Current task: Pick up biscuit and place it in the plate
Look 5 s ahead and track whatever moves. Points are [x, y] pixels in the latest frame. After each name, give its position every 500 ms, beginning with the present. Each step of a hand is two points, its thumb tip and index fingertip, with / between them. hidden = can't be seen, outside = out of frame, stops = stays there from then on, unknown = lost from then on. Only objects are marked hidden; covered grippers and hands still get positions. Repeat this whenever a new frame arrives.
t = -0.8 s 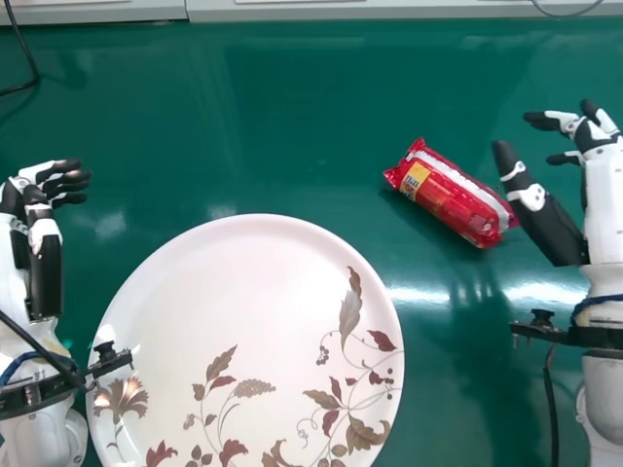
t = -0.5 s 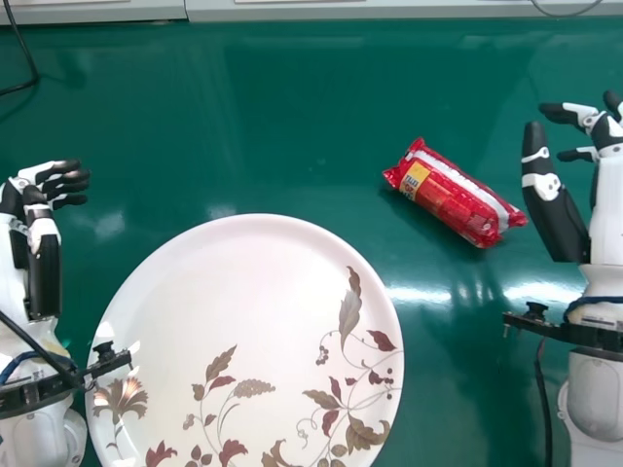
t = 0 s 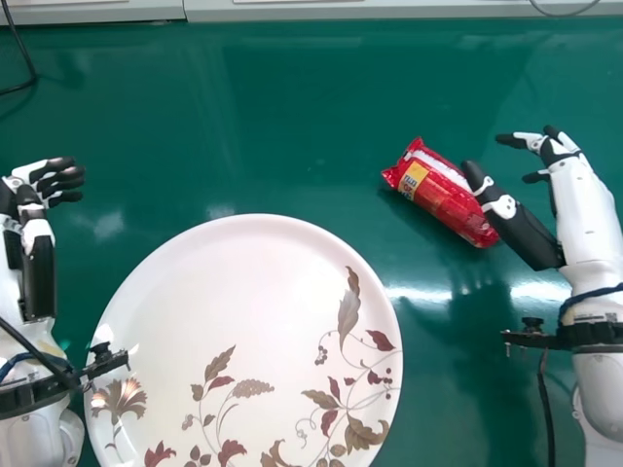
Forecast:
red biscuit packet: [452, 194] [452, 194] [452, 194] [452, 194] [452, 194] [452, 194] [452, 193] [453, 188] [445, 181] [417, 186] [361, 239]
left robot hand: [24, 188]/[72, 161] [19, 187]/[64, 157] [21, 187]/[66, 157] [23, 187]/[68, 157] [25, 187]/[70, 157] [24, 190]/[68, 159] [19, 194]/[60, 161] [7, 196]/[48, 159] [2, 195]/[47, 164] [5, 193]/[50, 164] [7, 193]/[50, 161]
right robot hand: [466, 162]/[496, 138] [445, 166]/[483, 138] [434, 184]/[474, 146] [424, 192]/[463, 151] [413, 195]/[451, 154] [410, 199]/[446, 156] [410, 200]/[447, 155] [408, 181]/[447, 144] [401, 167]/[439, 137] [376, 168]/[414, 133] [318, 228]/[352, 183]

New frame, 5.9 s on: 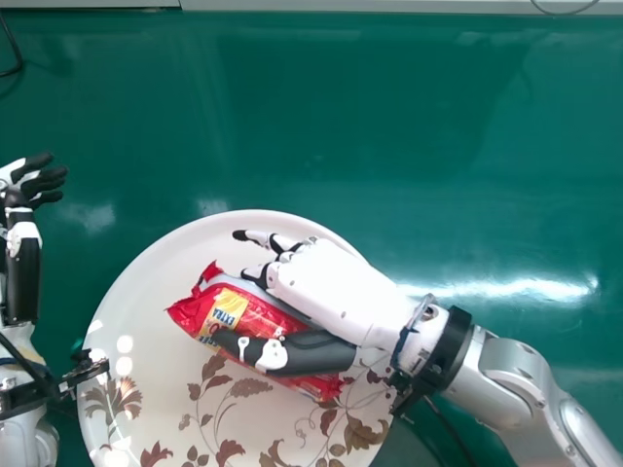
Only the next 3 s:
red biscuit packet: [260, 334] [256, 345] [252, 355] [249, 362] stops
left robot hand: [13, 192]/[52, 157] [13, 191]/[51, 156] [14, 191]/[50, 154] [14, 191]/[49, 154] [12, 194]/[48, 157] [14, 202]/[47, 168] [14, 203]/[48, 170]
right robot hand: [213, 336]/[241, 274] [221, 336]/[233, 271] [228, 336]/[224, 268] [260, 304]/[251, 242] [338, 225]/[333, 184] [449, 165]/[424, 149] [481, 152]/[457, 140]

